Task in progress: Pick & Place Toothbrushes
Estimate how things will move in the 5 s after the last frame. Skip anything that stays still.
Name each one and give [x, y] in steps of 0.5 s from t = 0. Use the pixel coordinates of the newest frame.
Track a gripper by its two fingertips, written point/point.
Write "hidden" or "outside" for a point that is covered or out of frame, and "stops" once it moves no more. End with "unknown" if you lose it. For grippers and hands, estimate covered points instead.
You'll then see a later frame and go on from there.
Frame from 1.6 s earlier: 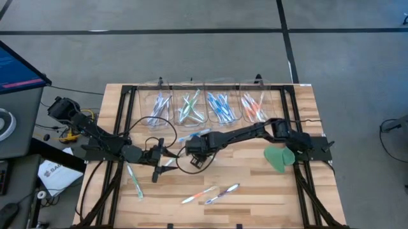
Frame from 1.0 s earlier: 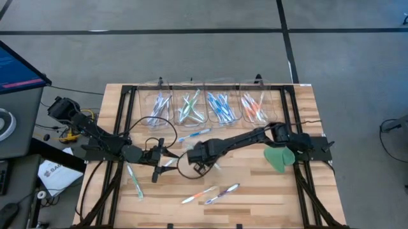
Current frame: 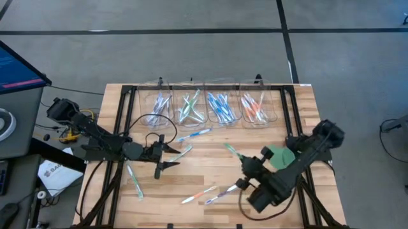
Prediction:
green and white toothbrush: [240, 156] [228, 163] [217, 171] [205, 174] [198, 171] [195, 170] [195, 167] [195, 155] [192, 124] [189, 108] [188, 109]
robot's left gripper: [181, 153]/[180, 163] [183, 151]/[182, 161] [188, 158]/[185, 168] [196, 162]/[193, 171] [195, 164]/[193, 170] [195, 167]/[195, 169] [196, 167]/[195, 168] [198, 158]/[198, 158] [193, 120]/[193, 120] [192, 89]/[193, 89] [190, 89]/[190, 89]
robot's right gripper: [241, 158]/[241, 157] [221, 169]/[222, 168] [212, 176]/[212, 175] [198, 172]/[198, 171] [194, 171]/[195, 170] [195, 174]/[195, 170] [198, 179]/[198, 165] [214, 166]/[218, 153] [228, 161]/[233, 149] [229, 169]/[234, 157] [229, 167]/[234, 155]

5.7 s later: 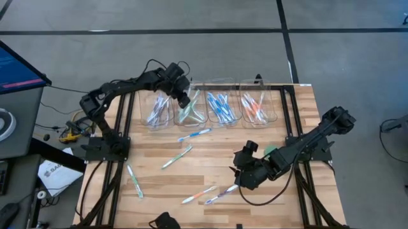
green and white toothbrush: [177, 157] [177, 157] [177, 157] [177, 157] [177, 157] [177, 157] [177, 157] [177, 157] [177, 158] [179, 161] [184, 144]
robot's left gripper: [188, 100]/[188, 100] [186, 101]/[188, 105] [187, 101]/[189, 105] [187, 107]/[189, 112] [177, 144]/[177, 150] [176, 153]/[176, 159] [172, 153]/[173, 159] [171, 155]/[172, 161] [172, 160]/[173, 164] [172, 166]/[172, 167] [179, 157]/[179, 157]

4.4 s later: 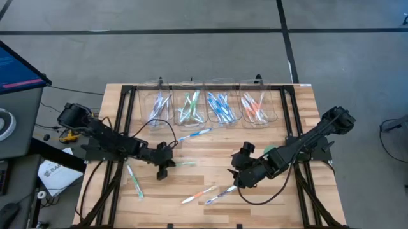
green and white toothbrush: [178, 164] [183, 147] [189, 113] [192, 105] [193, 102] [192, 105] stops
robot's left gripper: [172, 165]/[172, 166] [177, 162]/[177, 162] [186, 115]/[186, 115] [191, 103]/[191, 103] [191, 103]/[191, 104] [191, 104]/[193, 106] [198, 119]/[199, 122] [199, 135]/[199, 139] [199, 139]/[199, 144] [198, 147]/[198, 151] [198, 148]/[197, 153]
robot's right gripper: [228, 169]/[231, 157] [228, 170]/[231, 157] [227, 168]/[231, 155] [227, 168]/[231, 155] [227, 168]/[231, 155] [227, 168]/[231, 155] [228, 173]/[230, 160] [230, 183]/[230, 169] [231, 184]/[230, 170] [232, 193]/[230, 178] [232, 194]/[229, 179]

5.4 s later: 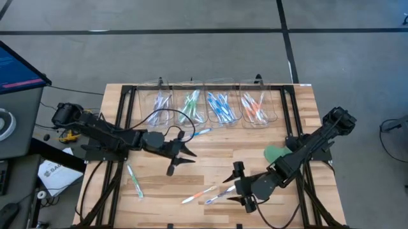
purple and white toothbrush: [222, 194] [222, 194] [222, 194] [222, 194] [222, 194] hidden hidden hidden hidden [232, 195] [238, 195]
robot's left gripper: [197, 155]/[196, 160] [196, 157]/[195, 162] [192, 169]/[190, 174] [187, 180]/[185, 185] [183, 186]/[181, 190] [183, 186]/[181, 190] [185, 183]/[183, 187] [185, 182]/[183, 186] [187, 177]/[185, 182] [189, 171]/[188, 176] [191, 166]/[189, 176]
robot's right gripper: [227, 199]/[223, 183] [224, 201]/[219, 185] [213, 209]/[208, 194] [220, 213]/[217, 198] [224, 219]/[222, 204] [226, 201]/[223, 188] [223, 203]/[223, 190] [225, 200]/[223, 188] [223, 195]/[223, 194] [231, 194]/[231, 194] [238, 198]/[238, 198]

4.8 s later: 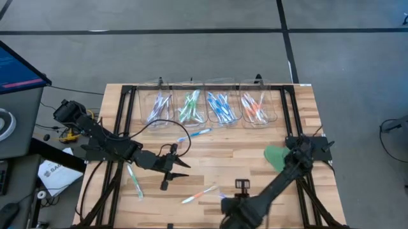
purple and white toothbrush: [237, 197] [239, 193] [238, 189] [223, 183] [212, 181] [203, 179] [203, 178] [202, 178] [202, 177] [190, 155] [172, 119]
robot's left gripper: [190, 168]/[189, 175] [194, 164]/[191, 177] [202, 170]/[198, 186] [205, 168]/[202, 184] [205, 168]/[202, 184] [205, 169]/[202, 183] [204, 175]/[203, 178] [203, 176]/[203, 177] [203, 176]/[203, 177] [199, 165]/[198, 166] [176, 119]/[176, 119]
robot's right gripper: [238, 198]/[238, 198] [234, 199]/[234, 199] [241, 187]/[241, 187] [223, 182]/[223, 182] [206, 178]/[206, 178] [202, 178]/[202, 178] [202, 178]/[202, 178] [202, 184]/[204, 177] [204, 185]/[207, 173] [216, 179]/[220, 168] [219, 177]/[224, 167]

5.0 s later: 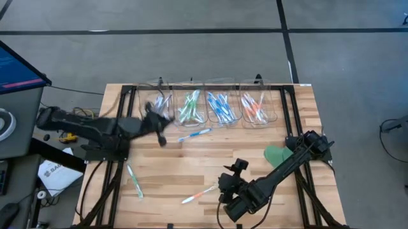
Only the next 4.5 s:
purple and white toothbrush: [172, 119] [166, 114] [160, 110] [157, 108] [157, 108] [156, 109] [158, 109] stops
robot's left gripper: [176, 119]/[176, 119] [168, 95]/[168, 95] [163, 90]/[163, 90] [159, 92]/[161, 93] [154, 101]/[155, 102] [155, 107]/[156, 107] [152, 107]/[155, 109] [151, 103]/[154, 105] [153, 109]/[156, 111] [162, 128]/[163, 132]
robot's right gripper: [219, 177]/[224, 167] [218, 173]/[223, 162] [218, 173]/[223, 162] [219, 174]/[223, 163] [218, 174]/[223, 163] [217, 174]/[222, 163] [217, 174]/[222, 164] [217, 173]/[222, 163] [216, 183]/[220, 172] [205, 197]/[208, 185]

